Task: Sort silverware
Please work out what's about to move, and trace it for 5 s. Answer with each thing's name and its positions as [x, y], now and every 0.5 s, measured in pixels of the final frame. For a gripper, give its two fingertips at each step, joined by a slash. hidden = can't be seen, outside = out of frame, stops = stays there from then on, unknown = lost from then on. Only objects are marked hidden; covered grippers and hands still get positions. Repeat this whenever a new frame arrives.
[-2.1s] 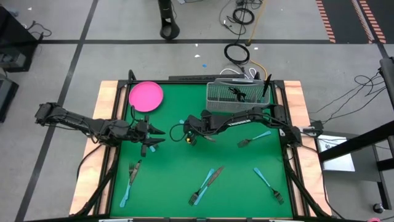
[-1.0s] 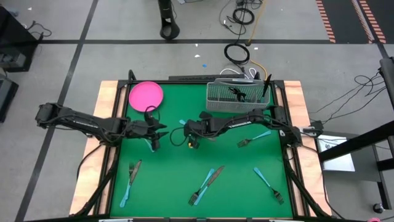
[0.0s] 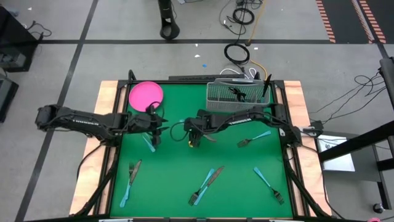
robot's left gripper: [168, 121]/[169, 127] [170, 113]/[170, 119] [174, 114]/[173, 120] stops

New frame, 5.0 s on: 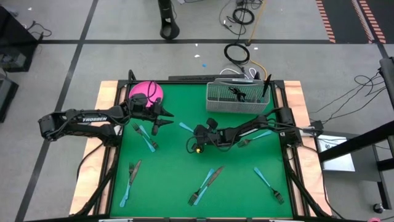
blue-handled knife: [198, 133] [196, 131] [200, 118] [202, 118] [199, 125] [196, 127] stops
robot's right gripper: [195, 132]/[195, 132] [193, 129]/[193, 129] [199, 119]/[199, 119] [210, 98]/[210, 98] [220, 102]/[220, 102] [205, 123]/[205, 123] [193, 126]/[195, 124] [193, 126]/[198, 123] [194, 123]/[198, 120] [192, 125]/[196, 122] [197, 129]/[198, 129]

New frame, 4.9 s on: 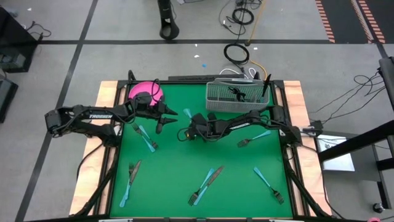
blue-handled knife: [195, 126] [196, 129] [195, 133] [194, 132] [196, 130] [196, 127] [196, 126] [195, 126] [194, 126] [191, 124] [187, 121]
robot's left gripper: [178, 115]/[177, 121] [177, 115]/[177, 121] [177, 115]/[176, 121] [177, 117]/[176, 122] [177, 119]/[176, 125] [181, 122]/[180, 128] [184, 122]/[183, 127] [185, 118]/[185, 123] [186, 118]/[186, 123] [185, 120]/[185, 120] [183, 119]/[183, 119]
robot's right gripper: [197, 129]/[198, 128] [196, 129]/[196, 129] [194, 132]/[194, 132] [192, 130]/[192, 130] [194, 128]/[194, 128] [194, 125]/[194, 125] [191, 125]/[191, 125] [190, 124]/[190, 124] [189, 124]/[189, 124] [188, 123]/[188, 123] [196, 114]/[198, 109]

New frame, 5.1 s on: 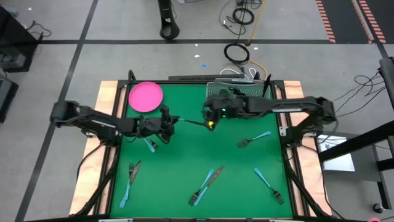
blue-handled knife: [187, 121] [180, 122] [174, 123] [177, 124] [180, 124] [181, 122] [200, 113] [231, 100] [257, 86] [265, 84] [265, 86]
robot's left gripper: [179, 117]/[179, 118] [171, 121]/[171, 122] [174, 124]/[174, 124] [182, 128]/[181, 128] [182, 125]/[182, 126] [182, 125]/[182, 126] [182, 113]/[183, 123] [169, 100]/[173, 110] stops
robot's right gripper: [202, 112]/[204, 107] [208, 123]/[210, 118] [191, 125]/[192, 118] [180, 127]/[181, 120] [179, 127]/[180, 120] [180, 121]/[180, 121] [185, 114]/[185, 114] [227, 90]/[227, 90] [258, 86]/[258, 86] [263, 88]/[263, 88] [261, 93]/[262, 93]

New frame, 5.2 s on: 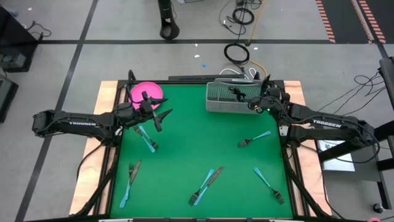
robot's left gripper: [168, 100]/[173, 109] [170, 103]/[174, 113] [173, 130]/[170, 140] [161, 139]/[161, 149] [160, 144]/[160, 154] [159, 148]/[159, 158] [161, 156]/[160, 166] [165, 161]/[164, 171] stops
robot's right gripper: [260, 93]/[262, 93] [255, 88]/[261, 87] [227, 109]/[229, 104] [205, 129]/[206, 124] [200, 138]/[201, 132] [201, 161]/[199, 154] [207, 188]/[204, 182] [209, 195]/[206, 189] [208, 195]/[205, 189] [208, 193]/[205, 189] [207, 190]/[206, 187]

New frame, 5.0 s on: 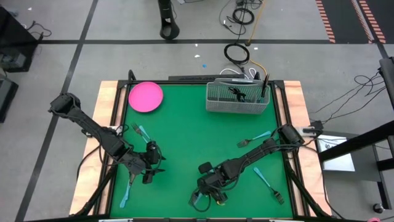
blue-handled knife: [209, 185] [209, 185] [210, 184] [212, 183] [215, 182] [216, 181] [216, 181] [218, 181] [220, 180] stops
robot's left gripper: [166, 160]/[165, 171] [166, 160]/[165, 171] [166, 160]/[165, 171] [166, 160]/[165, 171] [177, 167]/[175, 178] [186, 174]/[183, 185] stops
robot's right gripper: [207, 190]/[206, 187] [210, 188]/[209, 187] [210, 190]/[209, 189] [215, 187]/[214, 187] [216, 186]/[216, 186] [215, 183]/[215, 182] [216, 186]/[214, 181] [215, 185]/[215, 183] [218, 182]/[218, 181] [222, 180]/[222, 180] [220, 185]/[219, 182]

